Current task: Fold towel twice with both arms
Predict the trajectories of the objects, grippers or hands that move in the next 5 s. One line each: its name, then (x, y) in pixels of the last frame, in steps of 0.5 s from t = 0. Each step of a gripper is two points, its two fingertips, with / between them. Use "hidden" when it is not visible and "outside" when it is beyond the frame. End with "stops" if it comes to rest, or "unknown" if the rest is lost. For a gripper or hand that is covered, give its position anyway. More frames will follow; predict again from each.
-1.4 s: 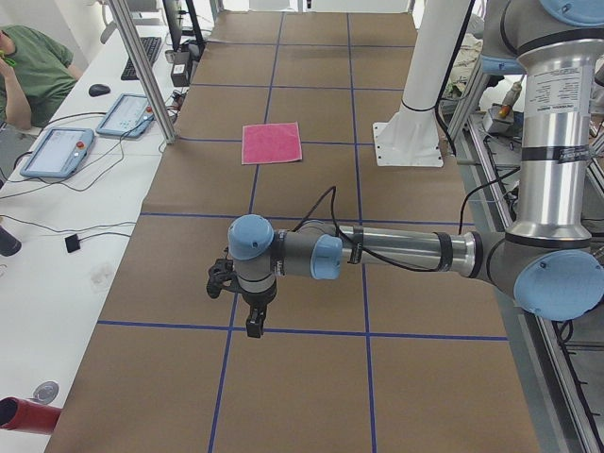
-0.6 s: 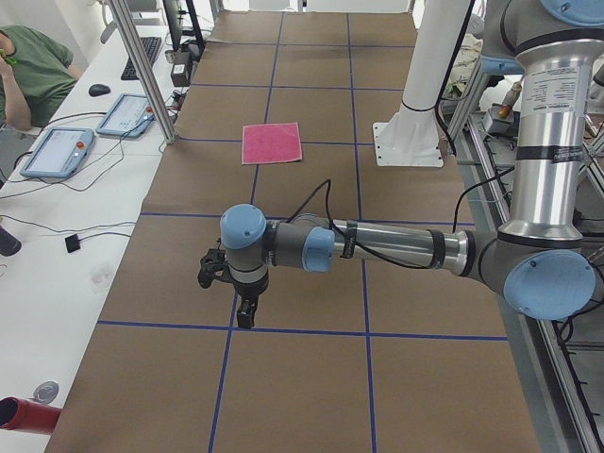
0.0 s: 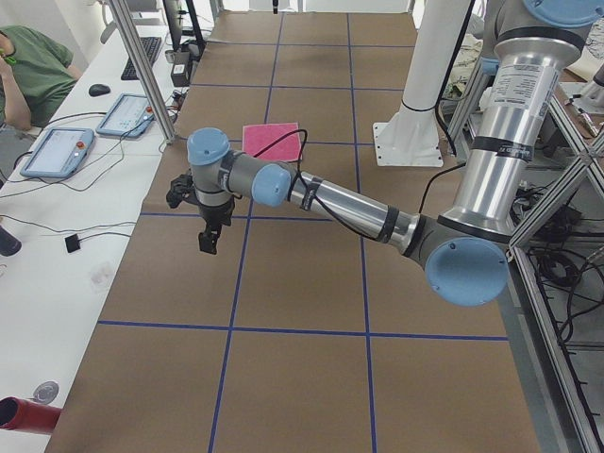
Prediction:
robot's left gripper: (213, 251)/(227, 225) (245, 188)/(252, 166) (281, 161)/(278, 140) (295, 154)/(289, 135) (297, 160)/(292, 141) (298, 161)/(292, 143) (299, 161)/(294, 145) (299, 160)/(295, 146) (299, 158)/(295, 148) (297, 153)/(297, 153) (297, 150)/(297, 150)
robot's right gripper: (277, 14)/(277, 6) (275, 36)/(272, 29) (275, 51)/(275, 46) (278, 61)/(278, 56) (278, 61)/(278, 57) (278, 61)/(278, 57) (278, 61)/(278, 57) (278, 61)/(278, 57) (278, 61)/(278, 57) (277, 61)/(277, 57) (278, 71)/(279, 66)

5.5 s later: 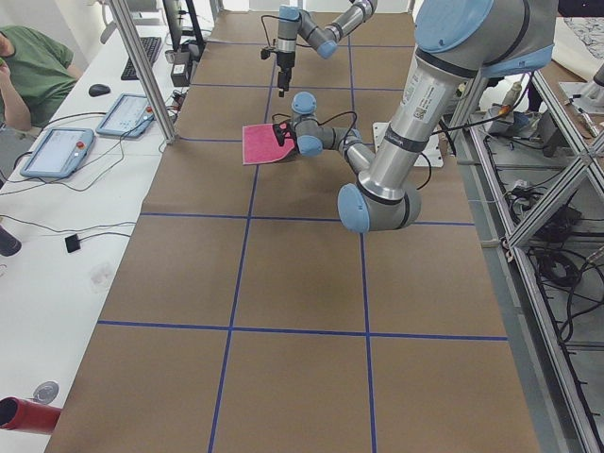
robot's left gripper: (297, 149)/(297, 149) (297, 148)/(297, 148) (296, 146)/(296, 146) (296, 146)/(296, 146) (296, 146)/(296, 146) (296, 146)/(296, 145) (296, 144)/(296, 144) (297, 141)/(297, 141) (297, 135)/(297, 135) (283, 135)/(283, 135) (278, 144)/(278, 144)
robot's right gripper: (282, 98)/(286, 92) (283, 115)/(290, 109) (288, 121)/(295, 116) (291, 125)/(297, 119) (291, 125)/(297, 120) (292, 126)/(296, 122) (294, 124)/(294, 124) (295, 123)/(295, 123) (297, 118)/(297, 118) (286, 112)/(286, 112) (273, 112)/(273, 112)

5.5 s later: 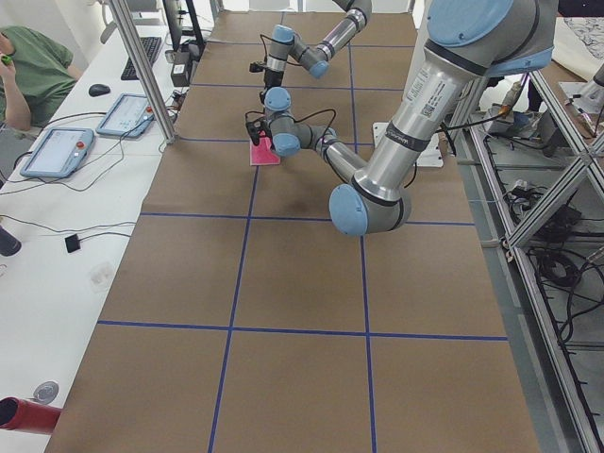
robot's left gripper: (274, 147)/(274, 147) (268, 147)/(268, 147) (266, 151)/(265, 150) (264, 151)/(264, 151) (263, 152)/(262, 150) (266, 158)/(258, 141) (256, 154)/(247, 135) (249, 154)/(241, 135) stops
robot's right gripper: (265, 113)/(265, 113) (263, 113)/(263, 113) (259, 116)/(259, 116) (257, 117)/(257, 117) (256, 117)/(258, 117) (252, 116)/(262, 113) (254, 117)/(265, 113) (261, 121)/(269, 114) (267, 126)/(274, 119) (270, 128)/(274, 123) (271, 125)/(272, 124)

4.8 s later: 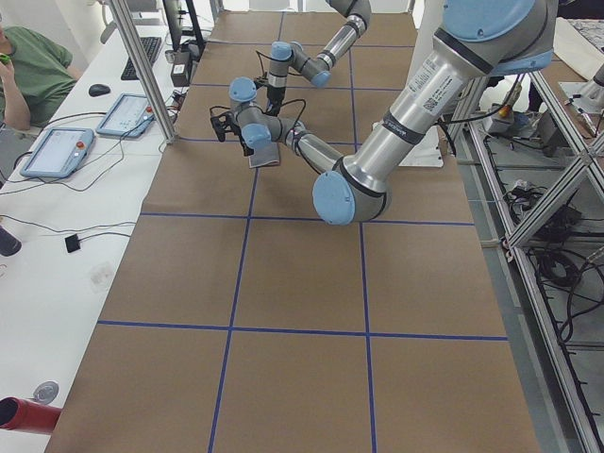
pink and grey towel: (264, 146) (267, 144) (269, 142) (283, 145) (296, 149) (302, 154) stops
robot's left gripper: (246, 154)/(238, 135) (245, 154)/(236, 135) (244, 154)/(235, 135) (244, 155)/(235, 136) (244, 159)/(236, 140) (245, 160)/(236, 141) (245, 160)/(236, 141) (246, 160)/(237, 141) (262, 153)/(251, 135) (288, 146)/(277, 129) (296, 154)/(284, 138)
robot's right gripper: (271, 126)/(273, 124) (272, 122)/(272, 122) (283, 114)/(283, 114) (304, 121)/(304, 121) (320, 139)/(320, 139) (318, 146)/(318, 146) (316, 147)/(316, 146) (301, 136)/(307, 132) (274, 101)/(280, 98) (265, 89)/(270, 85) (263, 89)/(268, 85)

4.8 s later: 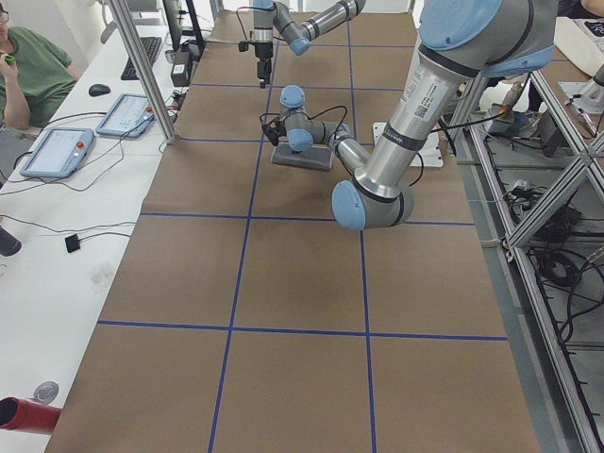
robot's left gripper: (294, 152)/(282, 136) (299, 156)/(287, 140) (299, 156)/(288, 140) (296, 159)/(286, 143) (296, 160)/(285, 144) (296, 161)/(285, 145) (294, 161)/(283, 145) (291, 161)/(280, 144) (304, 166)/(293, 149) (324, 168)/(315, 151) (328, 170)/(319, 154)

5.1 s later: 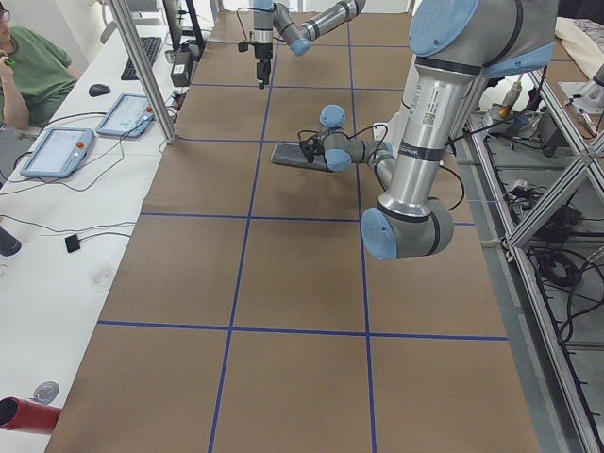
pink and grey towel: (302, 157) (302, 156) (301, 155) (298, 155) (295, 155) (291, 155) (286, 156) (282, 157) (277, 158) (273, 159) (270, 160)
robot's left gripper: (328, 170)/(319, 155) (327, 170)/(320, 157) (324, 162)/(323, 161) (327, 149)/(327, 148) (313, 145)/(313, 145) (291, 147)/(291, 147) (284, 141)/(284, 141) (277, 139)/(277, 139) (268, 149)/(267, 149) (264, 150)/(264, 149) (260, 150)/(259, 150)

